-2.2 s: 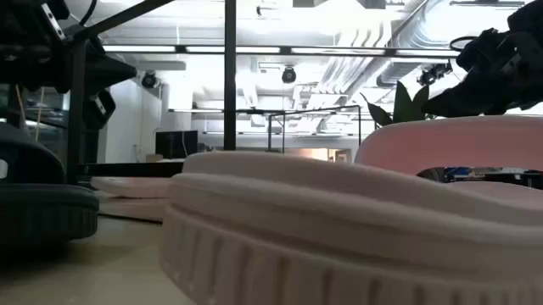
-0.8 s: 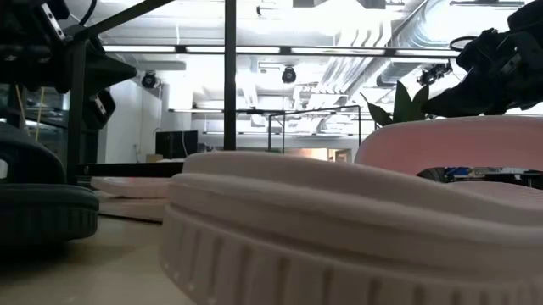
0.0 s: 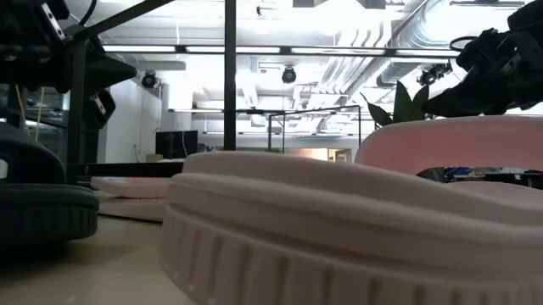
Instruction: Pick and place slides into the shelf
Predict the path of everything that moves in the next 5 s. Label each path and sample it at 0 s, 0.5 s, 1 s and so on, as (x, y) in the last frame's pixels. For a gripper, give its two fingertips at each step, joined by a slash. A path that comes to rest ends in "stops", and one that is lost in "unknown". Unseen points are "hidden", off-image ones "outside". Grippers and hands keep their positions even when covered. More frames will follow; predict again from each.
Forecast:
robot's right gripper: (421, 110)/(421, 110) (421, 111)/(421, 111) (421, 110)/(421, 110) (421, 108)/(421, 108) (420, 108)/(420, 108) (426, 102)/(426, 102) (438, 118)/(443, 125) (429, 139)/(437, 149) (418, 158)/(425, 166) (407, 164)/(414, 174) (409, 164)/(414, 174)

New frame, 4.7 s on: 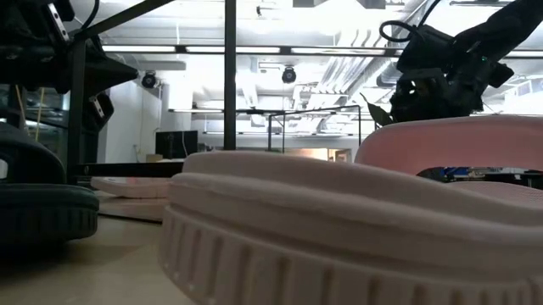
black slide sandal: (392, 171) (392, 171) (393, 165) (390, 142) (386, 121) (384, 105) (378, 97) (352, 109) (311, 98) (266, 99) (240, 99)
robot's right gripper: (406, 163)/(412, 173) (410, 167)/(413, 171) (416, 163)/(416, 163) (411, 126)/(411, 126) (382, 87)/(382, 87) (381, 75)/(381, 75) (365, 64)/(365, 64) (341, 80)/(341, 80) (290, 63)/(290, 63) (231, 72)/(231, 72) (213, 68)/(213, 68)

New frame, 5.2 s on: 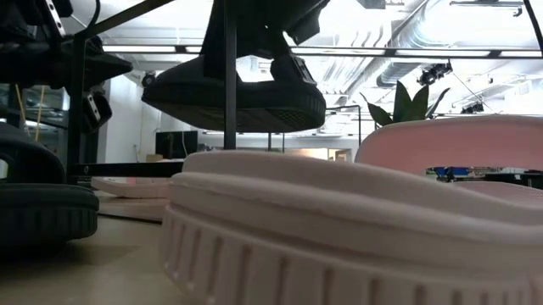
black slide sandal: (235, 97) (241, 104) (230, 111) (219, 117) (214, 120) (212, 121) (209, 122) (209, 120) (209, 119) (205, 123) (197, 132)
robot's right gripper: (205, 65)/(205, 65) (210, 68)/(210, 68) (200, 68)/(200, 68) (186, 79)/(186, 79) (181, 80)/(181, 80) (175, 76)/(178, 84) (170, 78)/(175, 91) (177, 72)/(184, 83) (170, 72)/(178, 82) (170, 78)/(177, 89) (173, 86)/(181, 96)

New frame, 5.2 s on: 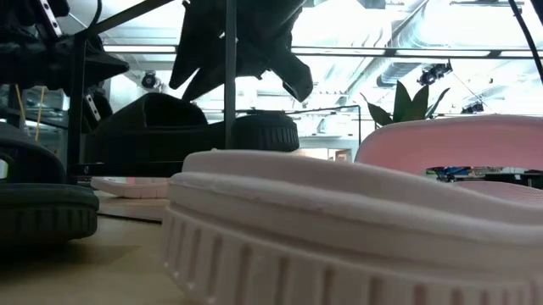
robot's left gripper: (126, 62)/(126, 62) (124, 70)/(124, 70) (126, 69)/(126, 69) (128, 55)/(128, 55) (100, 13)/(100, 13) (105, 5)/(105, 5) (105, 7)/(105, 7) (105, 15)/(105, 15) outside outside outside
robot's right gripper: (175, 89)/(184, 99) (194, 73)/(204, 82) (274, 15)/(285, 20) outside/(322, 2) outside outside (408, 24)/(413, 30) (414, 53)/(421, 65) (400, 61)/(406, 74) (396, 64)/(402, 76) (396, 64)/(402, 76)

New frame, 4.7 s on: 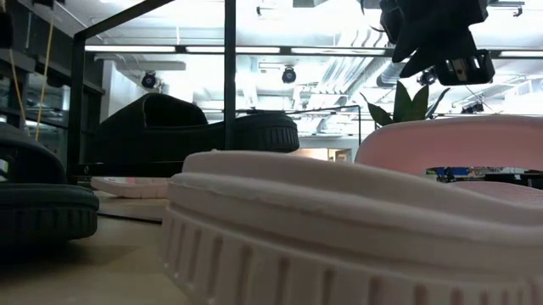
robot's right gripper: (396, 64)/(402, 76) (398, 63)/(403, 76) (400, 64)/(404, 76) (399, 62)/(403, 74) (398, 62)/(402, 74) (398, 63)/(402, 75) (396, 64)/(400, 76) (395, 64)/(399, 76) (394, 63)/(398, 75) (391, 58)/(395, 70) (379, 46)/(382, 59)

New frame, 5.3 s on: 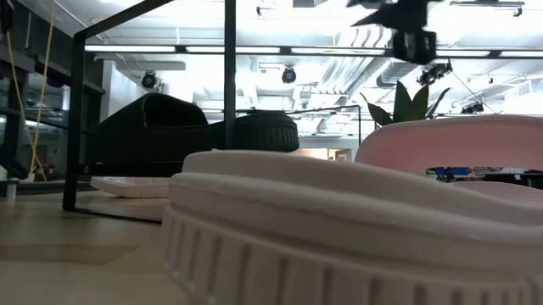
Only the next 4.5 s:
robot's right gripper: (345, 10)/(348, 24) outside outside outside outside outside outside outside outside outside

